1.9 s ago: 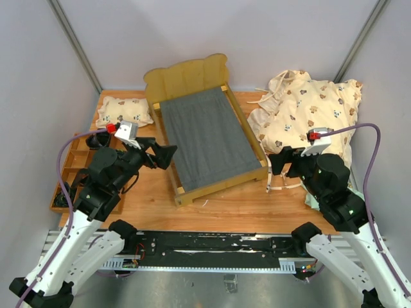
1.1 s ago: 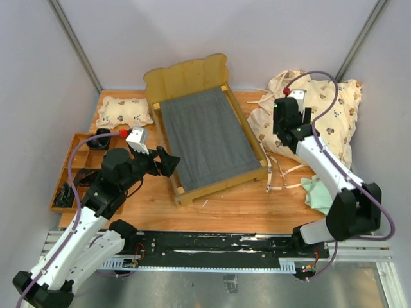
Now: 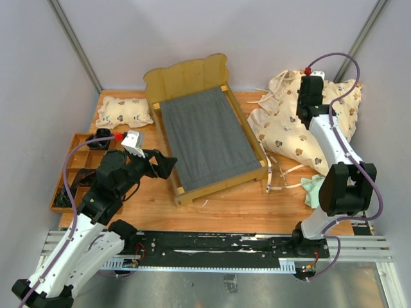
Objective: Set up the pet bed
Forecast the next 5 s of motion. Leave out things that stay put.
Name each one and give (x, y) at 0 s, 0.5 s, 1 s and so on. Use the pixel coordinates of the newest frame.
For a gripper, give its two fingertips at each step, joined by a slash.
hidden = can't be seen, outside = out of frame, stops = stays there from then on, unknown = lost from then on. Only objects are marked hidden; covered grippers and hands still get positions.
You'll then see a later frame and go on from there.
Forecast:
large cream animal-print cushion with ties: (308, 121) (308, 121) (308, 119) (296, 128) (283, 137) (259, 173) (254, 176) (254, 176) (242, 173) (233, 172) (229, 173)
robot's left gripper: (156, 152)/(176, 157) (156, 152)/(176, 158) (156, 153)/(176, 158) (156, 153)/(176, 158) (159, 152)/(179, 156) (168, 139)/(186, 139) (189, 157)/(203, 158) (202, 169)/(208, 170) (201, 164)/(201, 164) (177, 158)/(177, 158) (178, 166)/(178, 166)
robot's right gripper: (304, 110)/(311, 111) (295, 133)/(312, 136) (303, 136)/(304, 136) (310, 109)/(310, 109) (295, 100)/(296, 100) (253, 162)/(253, 161) (265, 160)/(283, 163) (258, 153)/(265, 155) (255, 139)/(255, 139) (258, 155)/(274, 164) (254, 162)/(255, 163)

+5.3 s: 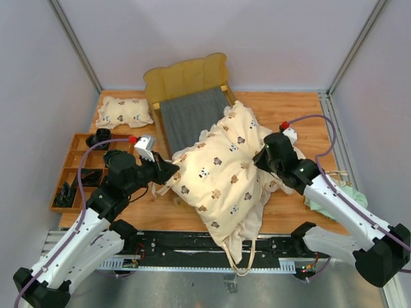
large cream animal-print cushion with ties: (229, 173) (228, 126) (220, 129) (213, 141) (208, 137) (205, 135) stops
robot's left gripper: (179, 167)/(179, 167) (169, 152)/(169, 152) (159, 174)/(159, 174) (176, 168)/(176, 168) (176, 170)/(176, 170) (181, 172)/(181, 172) (167, 164)/(183, 159) (169, 164)/(179, 162) (184, 167)/(184, 167) (182, 167)/(182, 167) (186, 166)/(186, 166)
robot's right gripper: (255, 158)/(255, 158) (265, 107)/(265, 107) (270, 106)/(270, 106) (223, 105)/(223, 105) (212, 101)/(212, 101) (202, 103)/(203, 102) (225, 116)/(240, 111) (235, 151)/(244, 148) (249, 138)/(249, 138) (236, 153)/(252, 147) (249, 147)/(250, 147)

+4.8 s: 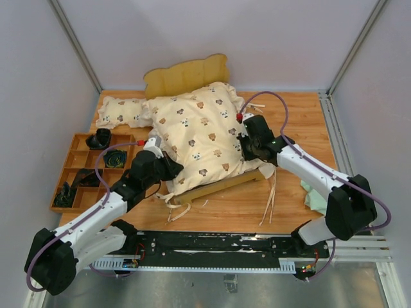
large cream animal-print cushion with ties: (204, 137) (205, 137) (205, 138) (205, 138) (205, 137) (206, 136) (209, 135) (231, 133) stops
wooden pet bed frame with grey base: (204, 131) (204, 131) (204, 131) (204, 131) (204, 129) (204, 129) (207, 128) (224, 128) stops
robot's left gripper: (183, 166)/(183, 166) (189, 166)/(189, 166) (170, 159)/(188, 156) (159, 159)/(179, 156) (165, 165)/(183, 163) (168, 165)/(185, 164) (169, 161)/(186, 161) (181, 160)/(195, 166) (192, 166)/(204, 174) (197, 176)/(207, 184) (199, 180)/(208, 188)
robot's right gripper: (244, 154)/(244, 154) (254, 148)/(255, 147) (247, 152)/(264, 149) (247, 180)/(256, 187) (236, 178)/(245, 185) (237, 168)/(244, 176) (247, 170)/(248, 171) (282, 158)/(284, 160) (269, 164)/(280, 167) (241, 205)/(247, 203) (235, 209)/(240, 208)

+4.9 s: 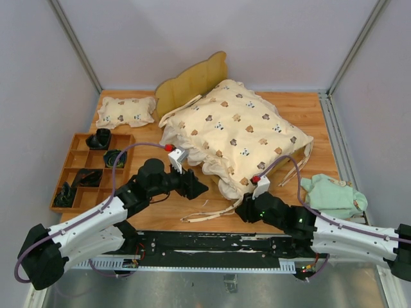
large cream animal-print cushion with ties: (232, 133) (232, 133) (232, 133) (232, 132) (232, 132) (232, 132) (232, 130) (232, 127) (232, 123) stops
robot's left gripper: (199, 180)/(208, 188) (201, 180)/(210, 188) (207, 184)/(215, 193) (216, 188)/(223, 199) (221, 189)/(229, 201) (221, 177)/(231, 192) (227, 178)/(228, 178) (229, 160)/(229, 160) (225, 142)/(225, 142) (224, 138)/(224, 138) (225, 138)/(225, 138)
robot's right gripper: (236, 209)/(240, 207) (232, 206)/(236, 205) (236, 199)/(236, 199) (238, 185)/(239, 185) (236, 182)/(237, 182) (237, 182)/(237, 182) (237, 181)/(238, 181) (234, 164)/(234, 164) (229, 146)/(229, 146) (222, 144)/(222, 144) (229, 154)/(229, 154)

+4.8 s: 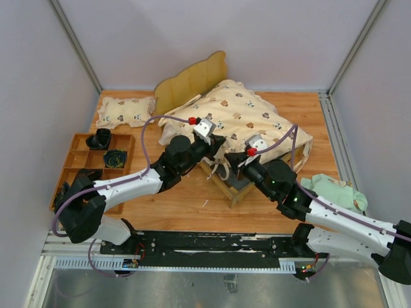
robot's left gripper: (225, 138)/(225, 138) (224, 141)/(224, 141) (223, 144)/(223, 144) (221, 147)/(221, 147) (214, 142)/(214, 142) (213, 146)/(213, 146) (214, 151)/(214, 151) (211, 155)/(211, 155) (209, 155)/(209, 155) (214, 155)/(214, 155) (219, 151)/(219, 151)
robot's right gripper: (225, 153)/(225, 153) (231, 160)/(231, 160) (234, 165)/(234, 165) (227, 170)/(227, 170) (225, 158)/(225, 158) (228, 171)/(228, 170) (230, 181)/(238, 174) (210, 202)/(214, 193) (208, 194)/(211, 188) (220, 194)/(224, 187) (230, 184)/(235, 179)

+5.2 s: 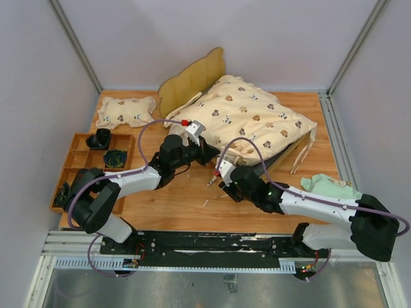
robot's left gripper: (219, 151)/(219, 151) (221, 153)/(221, 153) (218, 153)/(219, 154) (204, 163)/(212, 168) (218, 182)/(225, 193) (221, 196)/(221, 196) (212, 201)/(219, 206) (219, 178)/(225, 189) (225, 177)/(229, 185) (228, 179)/(228, 179) (225, 175)/(225, 175)
robot's right gripper: (228, 189)/(232, 184) (217, 202)/(220, 193) (217, 195)/(217, 195) (228, 184)/(228, 184) (229, 182)/(230, 182) (231, 177)/(231, 177) (219, 182)/(219, 182) (219, 181)/(219, 181) (219, 181)/(219, 180) (225, 186)/(233, 176) (221, 203)/(221, 188)

